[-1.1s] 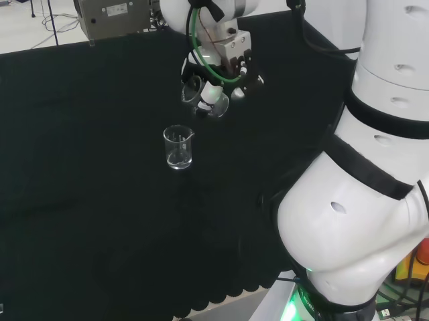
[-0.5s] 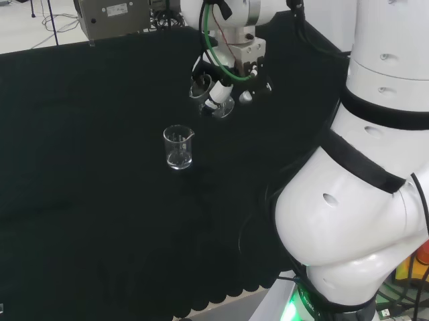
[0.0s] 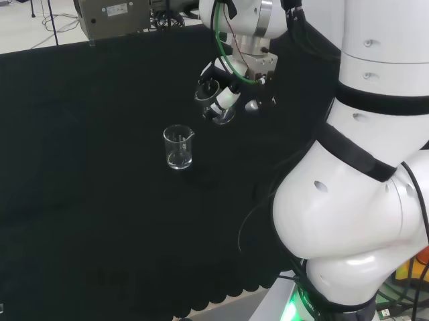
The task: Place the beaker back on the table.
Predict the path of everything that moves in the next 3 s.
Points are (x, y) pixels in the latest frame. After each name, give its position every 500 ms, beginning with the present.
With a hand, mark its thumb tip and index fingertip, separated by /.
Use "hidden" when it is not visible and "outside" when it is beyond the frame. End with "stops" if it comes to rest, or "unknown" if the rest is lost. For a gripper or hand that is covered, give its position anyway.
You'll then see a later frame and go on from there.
clear glass beaker: (216, 103) (214, 108) (213, 112) (214, 115) stops
robot hand: (207, 116)/(206, 86) (206, 120)/(204, 93) (206, 123)/(203, 97) (207, 125)/(206, 99) (209, 126)/(209, 100) (210, 124)/(208, 98) (210, 120)/(204, 93)

